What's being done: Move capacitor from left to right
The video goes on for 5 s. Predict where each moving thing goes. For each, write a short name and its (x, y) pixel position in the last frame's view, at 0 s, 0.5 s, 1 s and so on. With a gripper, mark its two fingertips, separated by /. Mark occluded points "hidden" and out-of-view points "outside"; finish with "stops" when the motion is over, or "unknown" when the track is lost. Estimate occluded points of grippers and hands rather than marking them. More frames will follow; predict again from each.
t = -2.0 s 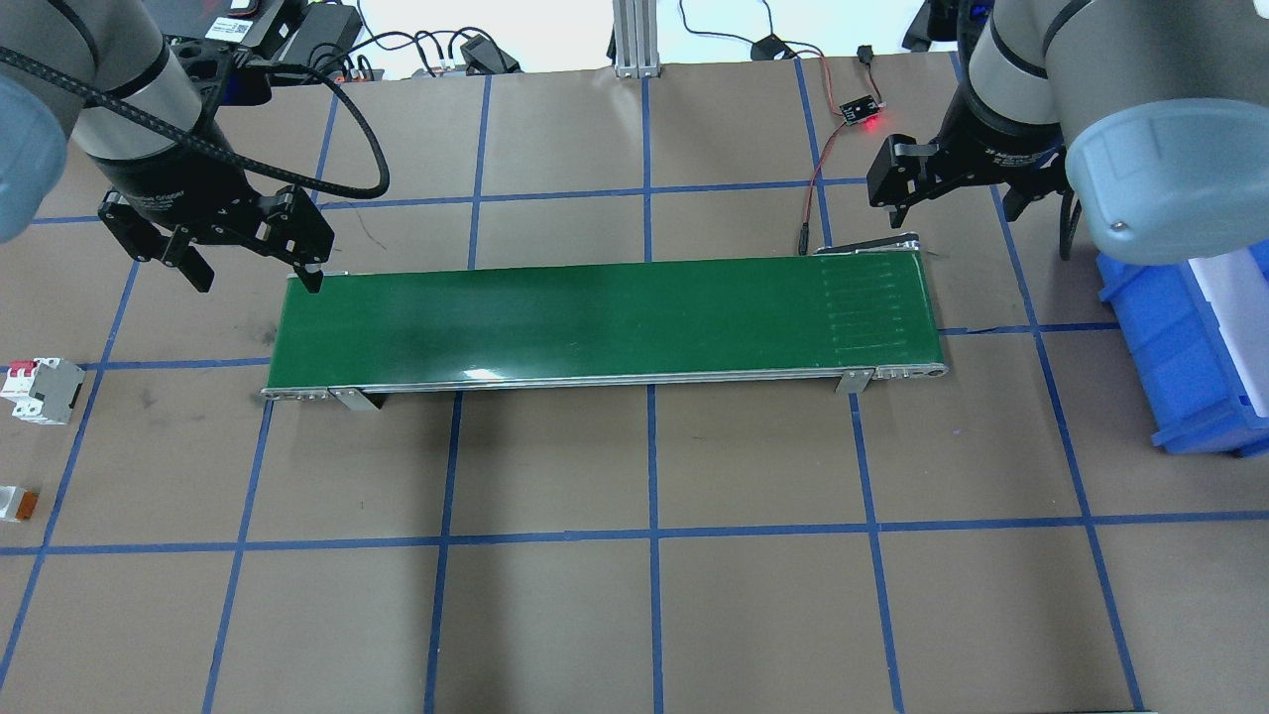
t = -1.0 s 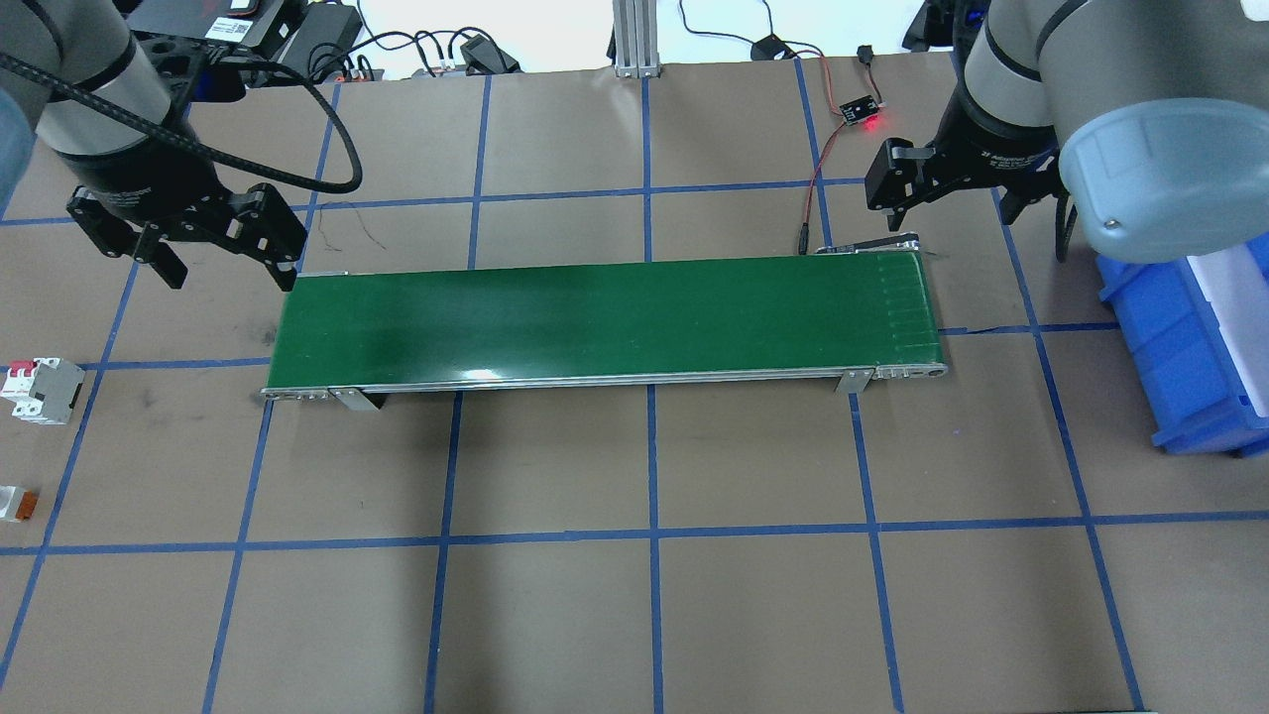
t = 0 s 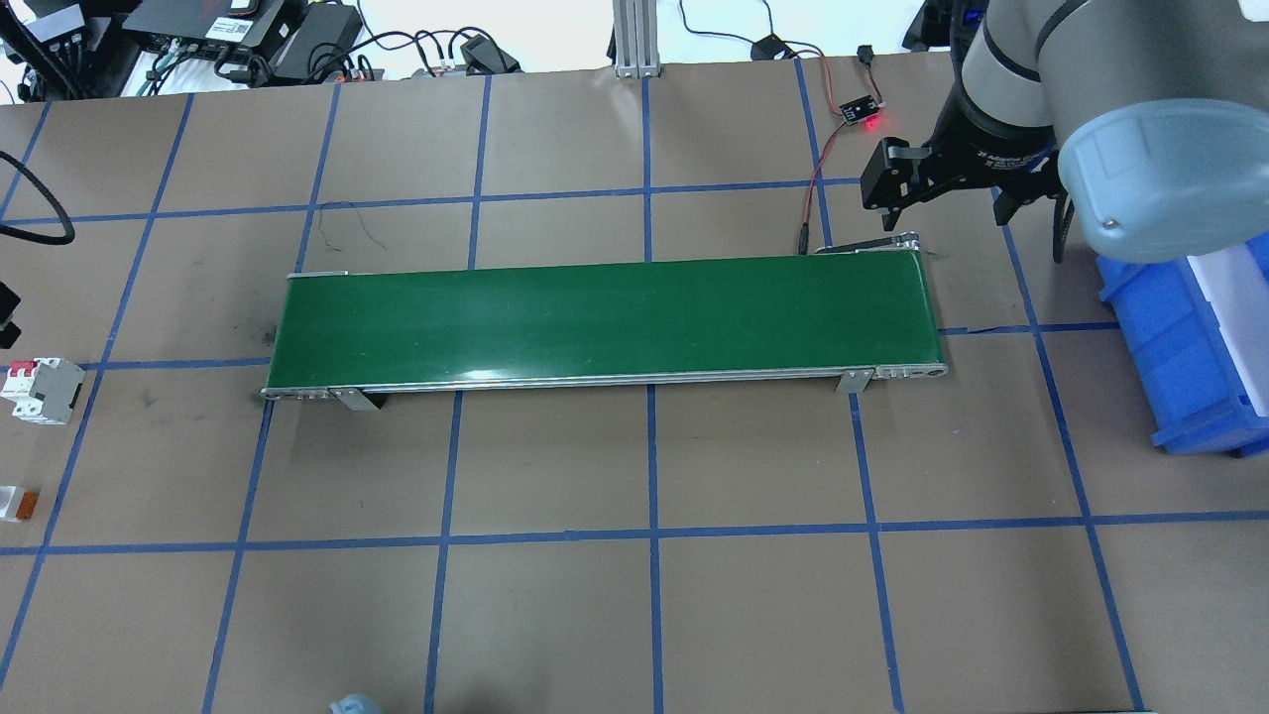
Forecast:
robot's right gripper: (890, 221)/(992, 217) (882, 220)/(984, 217) (867, 218)/(966, 214) stops

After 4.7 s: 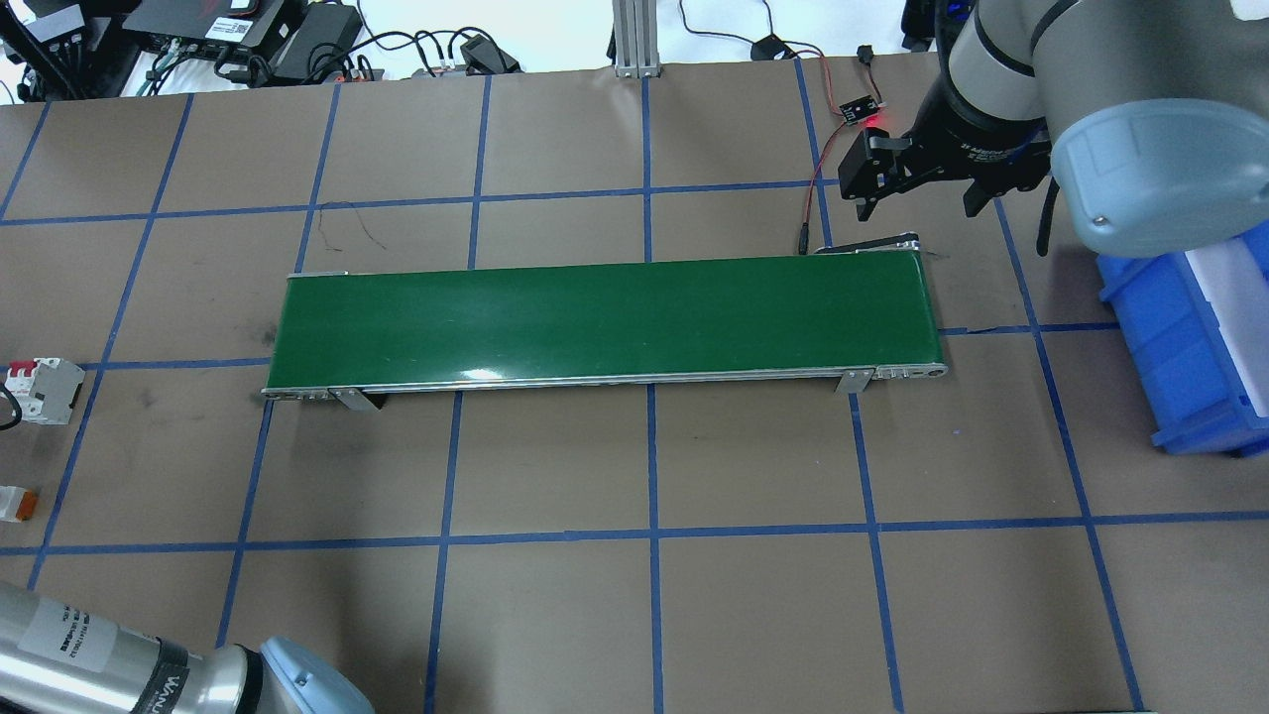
dark cylindrical capacitor: hidden hidden hidden hidden hidden hidden (204, 269) (276, 293) (304, 304) (317, 301) (323, 306)
robot's left gripper: outside outside outside outside outside (36, 286)/(70, 287) (204, 270)/(235, 271) (269, 310)/(297, 313) (300, 311)/(326, 314) (310, 306)/(336, 308) (311, 308)/(337, 310)

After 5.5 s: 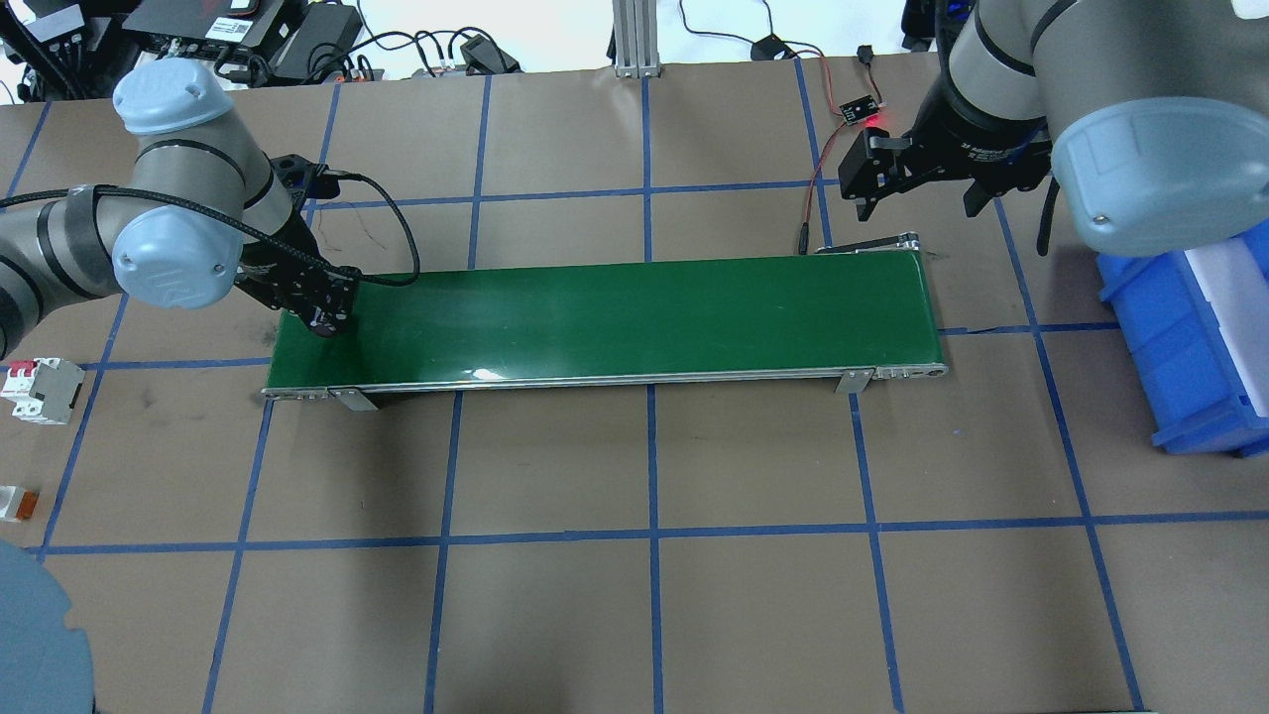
dark cylindrical capacitor: (325, 317) (330, 317) (351, 321) (397, 319) (440, 316) (468, 315) (494, 315) (527, 313) (555, 313) (582, 311) (611, 309)
robot's left gripper: (315, 326)/(341, 328) (316, 328)/(344, 330) (292, 316)/(350, 320) (226, 234)/(307, 242) (152, 201)/(245, 217) (201, 225)/(292, 237) (234, 238)/(324, 255) (271, 258)/(360, 269) (278, 253)/(367, 262) (271, 252)/(361, 262) (266, 251)/(357, 262)
robot's right gripper: (864, 211)/(963, 208) (864, 212)/(963, 209) (865, 211)/(963, 208) (865, 211)/(963, 208) (858, 230)/(955, 227) (849, 269)/(941, 266) (822, 270)/(909, 270) (803, 259)/(884, 260) (789, 252)/(864, 256) (778, 263)/(850, 269) (780, 278)/(851, 285)

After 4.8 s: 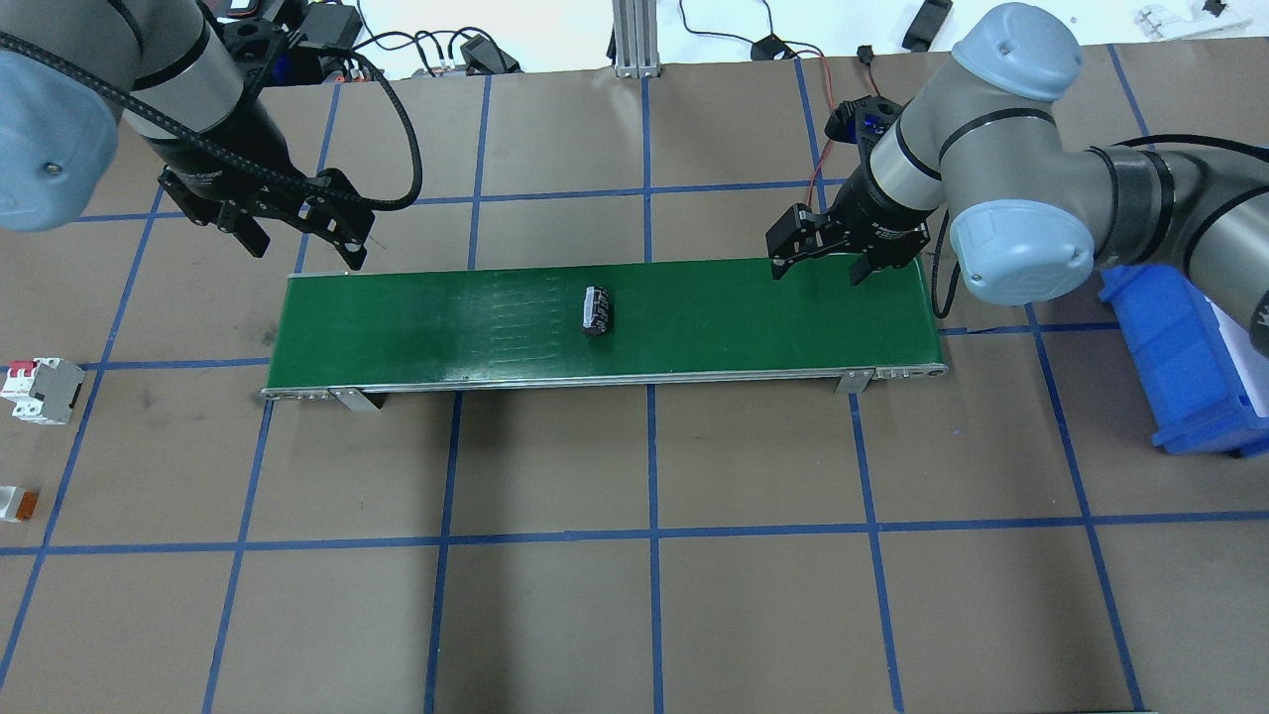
dark cylindrical capacitor: (597, 309) (631, 309) (658, 308) (687, 306) (718, 305) (748, 303) (778, 303) (807, 301) (821, 301) (844, 286) (934, 246)
robot's right gripper: (778, 272)/(849, 279) (784, 285)/(855, 292) (791, 298)/(858, 307) (792, 298)/(860, 310) (790, 301)/(857, 312) (788, 299)/(854, 310) (789, 298)/(853, 309) (791, 301)/(849, 311) (802, 303)/(840, 309) (821, 291)/(845, 293) (907, 243)/(935, 242)

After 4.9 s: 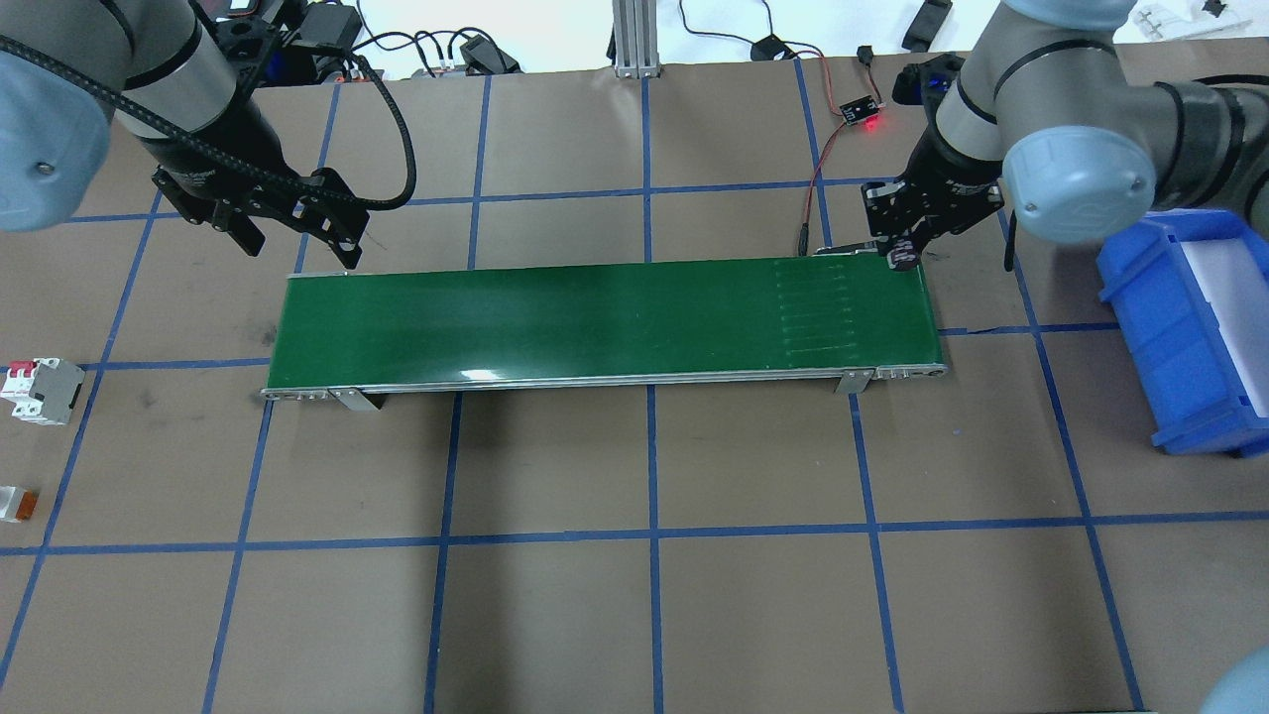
dark cylindrical capacitor: (902, 248) (1086, 238) (1263, 257) (1264, 283) (1258, 298) (1236, 286) (1214, 277) (1204, 286) stops
robot's right gripper: (884, 250)/(912, 249) (1061, 239)/(1093, 235) (1258, 269)/outside outside (1245, 321)/outside (1209, 332)/(1232, 328) (1198, 290)/(1229, 285) (1267, 246)/outside outside (1158, 154)/(1266, 147) (996, 149)/(1099, 143)

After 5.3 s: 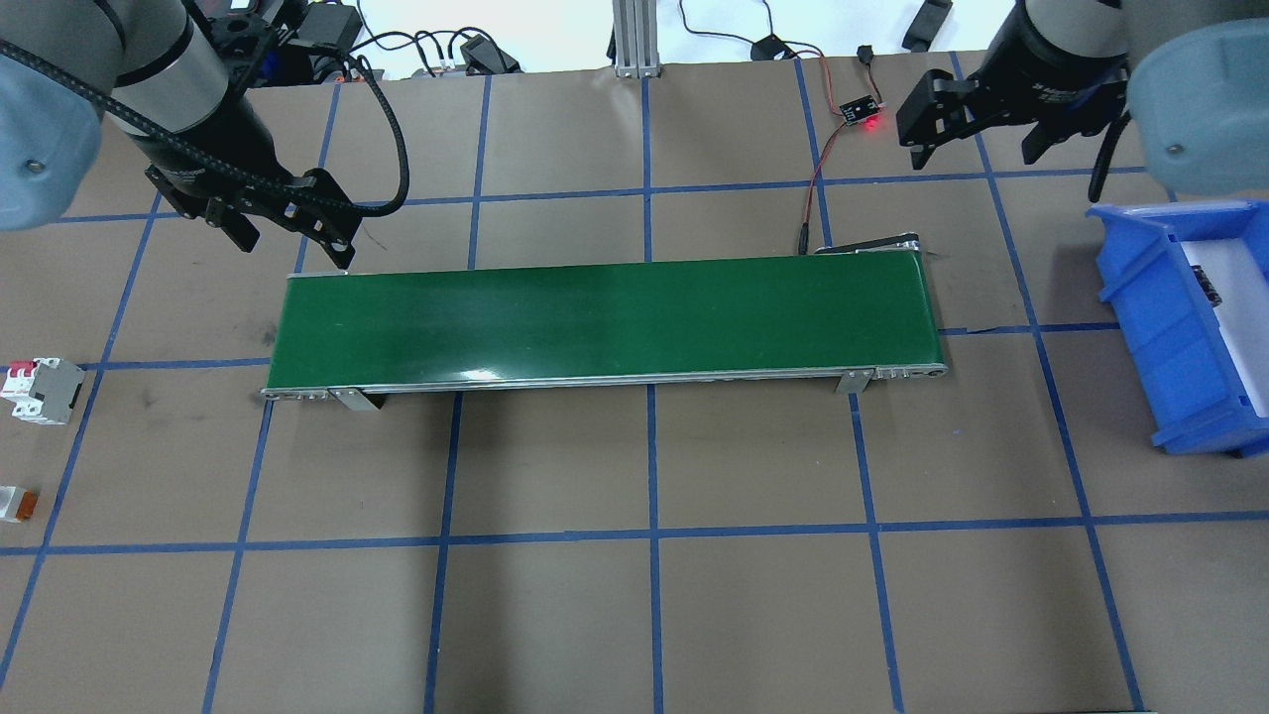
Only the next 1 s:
robot's right gripper: (925, 158)/(1027, 154) (853, 202)/(952, 202) (846, 217)/(946, 215)

